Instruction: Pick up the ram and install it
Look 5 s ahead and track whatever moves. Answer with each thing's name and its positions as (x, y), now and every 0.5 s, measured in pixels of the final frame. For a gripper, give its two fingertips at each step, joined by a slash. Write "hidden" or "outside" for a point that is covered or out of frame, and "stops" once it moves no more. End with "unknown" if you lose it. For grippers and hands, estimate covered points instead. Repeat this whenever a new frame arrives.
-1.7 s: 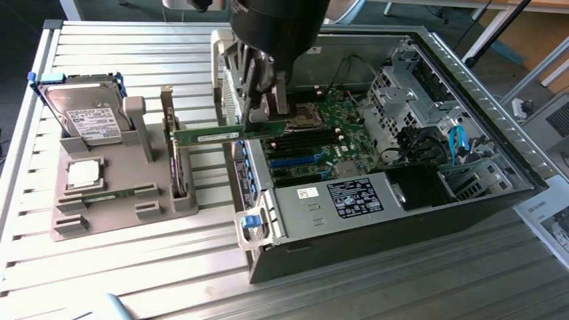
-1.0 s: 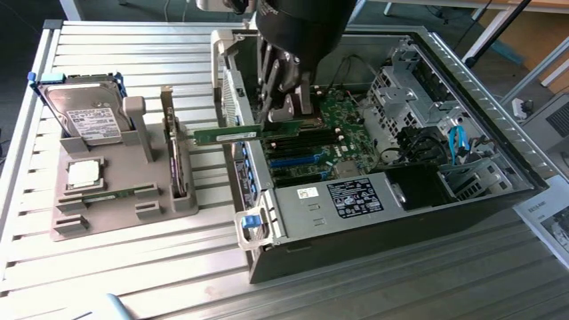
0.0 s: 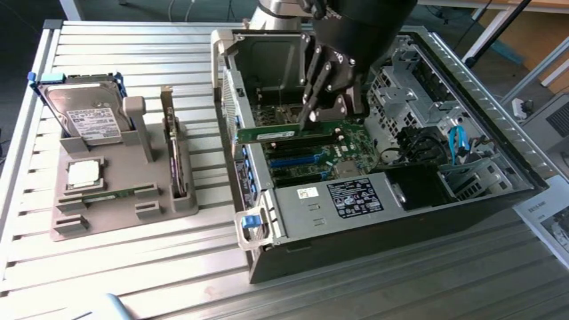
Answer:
green RAM stick: (287, 132) (301, 132) (314, 132) (327, 132) (338, 133) (349, 133) (360, 133) (371, 133) (372, 134) stops
black two-finger gripper: (301, 129)/(300, 125) (315, 129)/(314, 125) (329, 129)/(328, 126) (342, 130)/(341, 126) (353, 130)/(352, 126) (365, 130)/(363, 127) (376, 130)/(374, 127) (387, 131)/(385, 127) (388, 131)/(387, 127) stops

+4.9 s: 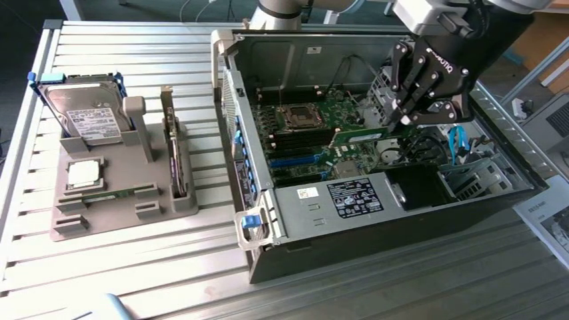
green RAM stick: (375, 134) (376, 134) (376, 134) (377, 134) (377, 134) (377, 134) (376, 133) (375, 131) (373, 129) (371, 127) (368, 122)
black two-finger gripper: (391, 132)/(389, 128) (392, 132)/(390, 128) (393, 132)/(391, 128) (394, 132)/(392, 128) (394, 131)/(392, 128) (394, 131)/(392, 127) (393, 130)/(391, 126) (391, 128)/(389, 124) (389, 126)/(387, 122) (387, 124)/(385, 120) (383, 118)/(381, 115)

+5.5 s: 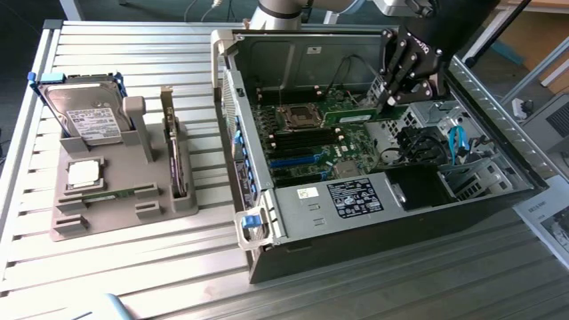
green RAM stick: (365, 115) (360, 107) (357, 101) (354, 97) (352, 94) (350, 91) (349, 89) (347, 86) (345, 88) (344, 91) (343, 94)
black two-finger gripper: (379, 112)/(377, 108) (373, 104)/(371, 101) (369, 98)/(367, 94) (367, 94)/(365, 91) (365, 91)/(363, 88) (363, 89)/(361, 85) (360, 86)/(359, 83) (358, 84)/(357, 80) (357, 86)/(356, 82) (356, 88)/(355, 84) (354, 91)/(353, 87)

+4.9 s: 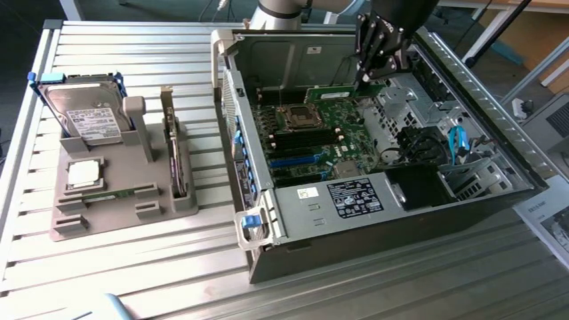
green RAM stick: (343, 92) (340, 98) (338, 103) (336, 108) (333, 113) (331, 118) (328, 120) (324, 121) (321, 123) (319, 126) (317, 128)
black two-finger gripper: (355, 90)/(354, 86) (352, 96)/(351, 93) (349, 101)/(348, 98) (347, 106)/(346, 103) (345, 111)/(344, 108) (342, 115)/(341, 112) (339, 117)/(338, 114) (335, 119)/(335, 116) (332, 121)/(331, 118) (330, 123)/(329, 120) (329, 126)/(328, 123)

